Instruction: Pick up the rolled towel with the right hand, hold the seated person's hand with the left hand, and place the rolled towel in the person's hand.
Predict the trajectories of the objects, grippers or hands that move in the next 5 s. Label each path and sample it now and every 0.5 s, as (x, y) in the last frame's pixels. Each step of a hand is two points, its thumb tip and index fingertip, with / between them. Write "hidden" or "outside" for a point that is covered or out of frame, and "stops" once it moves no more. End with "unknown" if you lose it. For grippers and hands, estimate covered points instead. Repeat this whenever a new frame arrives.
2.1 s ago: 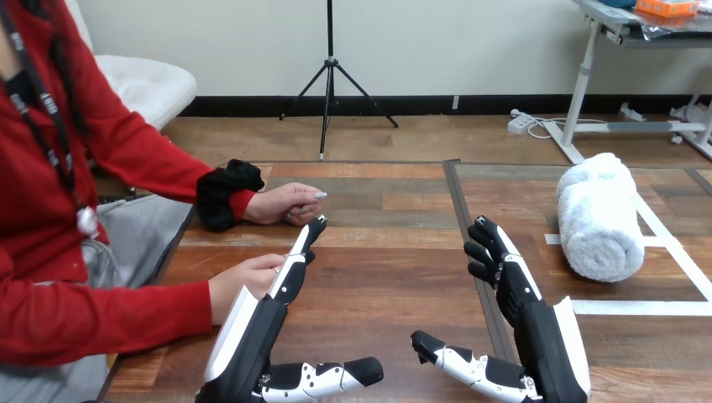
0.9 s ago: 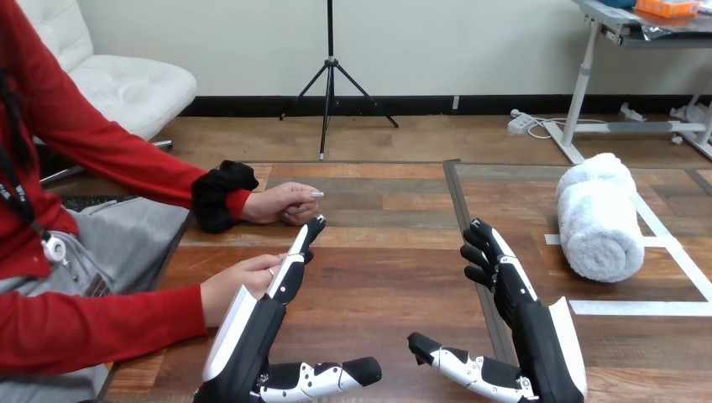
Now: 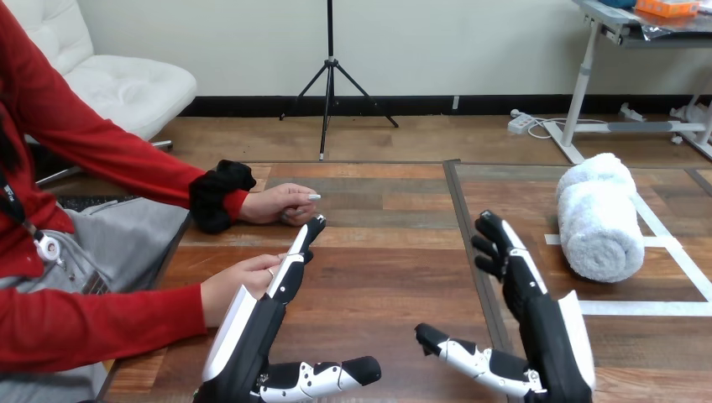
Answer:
right robot hand: (418, 331)/(485, 213) (440, 306)/(512, 189) (461, 282)/(538, 165) (483, 252)/(567, 133) (508, 198)/(600, 76) (529, 158)/(625, 47) (548, 128)/(645, 33) (565, 122)/(653, 56) (570, 141)/(656, 96) (566, 172)/(641, 147) (567, 187)/(635, 175)
human hand on the left: (284, 259)/(289, 271) (284, 259)/(290, 270) (285, 258)/(290, 270) (286, 257)/(290, 269) (286, 257)/(290, 269) (265, 235)/(277, 249) (231, 198)/(256, 214) (58, 6)/(76, 13) outside outside outside
human hand on the right: (319, 196)/(315, 209) (318, 196)/(314, 209) (317, 196)/(313, 209) (316, 196)/(313, 208) (316, 197)/(313, 209) (283, 202)/(283, 213) (228, 208)/(234, 220) (200, 205)/(212, 204) (199, 191)/(211, 194) (190, 195)/(202, 194) (165, 192)/(179, 188)

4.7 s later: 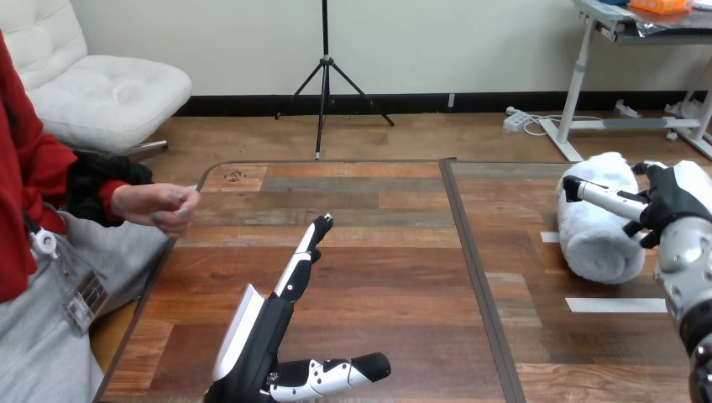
rolled white towel: (601, 219) (605, 222) (610, 225) (609, 226) (601, 222) (594, 225) (588, 224) (583, 225) (578, 227) (566, 232) (554, 236)
right robot hand: (565, 184)/(635, 168) (568, 190)/(635, 180) (571, 196)/(634, 191) (570, 206)/(632, 194) (566, 223)/(616, 195) (565, 236)/(599, 201) (555, 238)/(584, 207) (548, 242)/(572, 215) (543, 245)/(564, 219) (532, 259)/(548, 232) (521, 274)/(533, 244)
human hand on the left: outside outside outside (129, 91)/(158, 98) (211, 174)/(227, 175) (221, 191)/(233, 187) (226, 212)/(235, 206) (225, 227)/(233, 220) (208, 235)/(217, 232) (207, 239)/(219, 230) (206, 244)/(221, 229)
human hand on the right: (186, 196)/(198, 194) (152, 189)/(166, 184) (118, 182)/(133, 173) (95, 204)/(100, 213) (131, 197)/(136, 209) (121, 216)/(118, 228) (126, 220)/(135, 224) (147, 223)/(165, 217) (160, 226)/(177, 219) (166, 230)/(182, 222) (171, 235)/(187, 225)

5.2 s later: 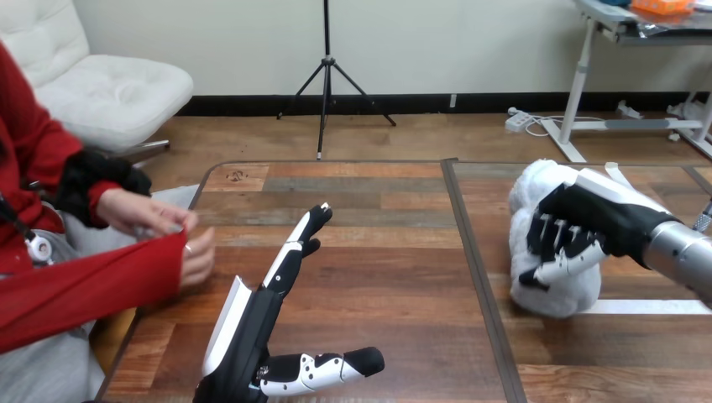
rolled white towel: (555, 238) (555, 256) (554, 261) (555, 261) (558, 261) stops
left robot hand: (382, 358)/(328, 206) (382, 362)/(329, 208) (381, 360)/(329, 206) (379, 353)/(328, 200) (375, 345)/(325, 191) (374, 343)/(325, 188) (376, 346)/(329, 190) (378, 348)/(331, 191) (380, 348)/(333, 192) stops
right robot hand: (521, 278)/(532, 247) (532, 323)/(531, 291) (560, 362)/(539, 330) (594, 394)/(555, 368) (589, 377)/(556, 339) (584, 344)/(555, 301) (584, 325)/(558, 281) (589, 301)/(565, 255) (596, 237)/(588, 196) (606, 190)/(615, 154) (605, 178)/(631, 151)
human hand on the left: (197, 235)/(212, 229) (201, 235)/(221, 226) (214, 243)/(230, 234) (233, 258)/(239, 266) (261, 264)/(268, 277) (285, 269)/(290, 282) (296, 271)/(293, 286) (298, 270)/(294, 285) (297, 270)/(293, 285) (294, 271)/(293, 285) (291, 270)/(293, 286)
human hand on the right: (180, 229)/(196, 218) (176, 226)/(194, 217) (182, 220)/(201, 210) (204, 198)/(217, 197) (242, 188)/(247, 193) (281, 183)/(280, 197) (304, 179)/(304, 193) (299, 185)/(300, 201) (299, 183)/(298, 203) (301, 184)/(298, 204) (304, 189)/(299, 205)

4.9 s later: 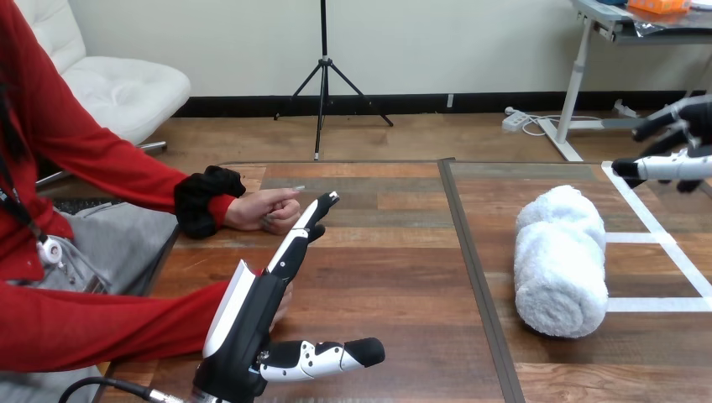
rolled white towel: (561, 262) (561, 264) (560, 266) (556, 268) (553, 269) (550, 269) (546, 268) (543, 266) (539, 264) (532, 263) (530, 263)
left robot hand: (383, 350)/(337, 195) (384, 350)/(338, 195) (386, 351)/(341, 196) (390, 354)/(345, 197) (394, 355)/(348, 199) (390, 357)/(344, 203) (386, 360)/(340, 206) (383, 363)/(337, 209) (379, 365)/(334, 212) stops
right robot hand: (614, 168)/(635, 136) (578, 207)/(620, 193) (550, 234)/(607, 232) (538, 238)/(600, 236) (528, 244)/(593, 240) (521, 248)/(585, 239) (515, 250)/(575, 235) (507, 251)/(564, 227) (501, 250)/(553, 220) (498, 245)/(543, 212) (499, 245)/(537, 207)

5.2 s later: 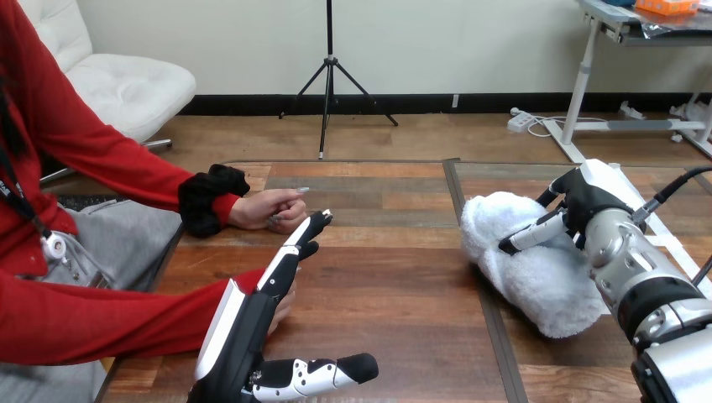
rolled white towel: (531, 263) (531, 261) (532, 255) (527, 241) (517, 219) (506, 203) (492, 194) (476, 201) (459, 205) (439, 210) (427, 211)
left robot hand: (375, 365)/(330, 213) (376, 367)/(332, 214) (376, 368)/(333, 215) (376, 370)/(332, 215) (373, 371)/(330, 216) (370, 370)/(326, 216) (369, 369)/(324, 214) (361, 367)/(310, 214) (349, 362)/(299, 208) (325, 345)/(275, 195) (301, 343)/(256, 196)
right robot hand: (501, 246)/(535, 206) (502, 242)/(538, 204) (504, 237)/(541, 199) (502, 226)/(540, 187) (496, 208)/(534, 165) (487, 193)/(527, 147) (475, 185)/(517, 138) (459, 191)/(504, 143) (445, 196)/(489, 148) (426, 202)/(472, 154) (415, 205)/(461, 155)

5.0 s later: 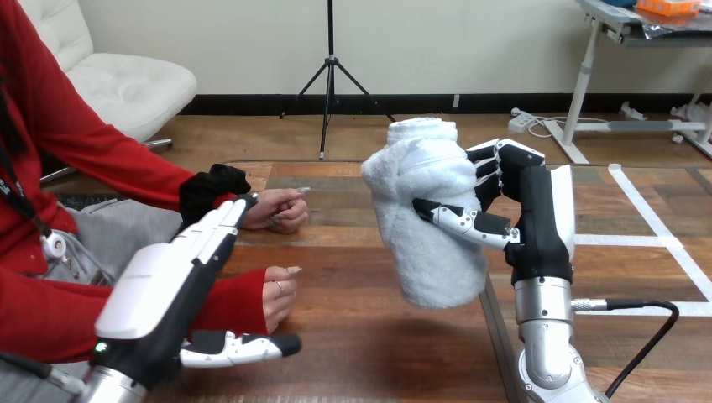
rolled white towel: (426, 212) (423, 216) (419, 224) (419, 218) (421, 212) (424, 206) (427, 200) (429, 195) stops
left robot hand: (299, 343)/(255, 196) (275, 344)/(243, 199) (255, 344)/(232, 206) (243, 352)/(227, 225) (242, 354)/(228, 240) (241, 356)/(229, 255) (240, 348)/(230, 265) (241, 337)/(230, 271) (242, 334)/(229, 274) stops
right robot hand: (414, 205)/(461, 155) (411, 209)/(457, 159) (407, 217)/(453, 165) (409, 213)/(455, 160) (412, 208)/(460, 154) (416, 203)/(465, 148) (419, 199)/(471, 142) (421, 194)/(477, 136) (422, 192)/(480, 135) stops

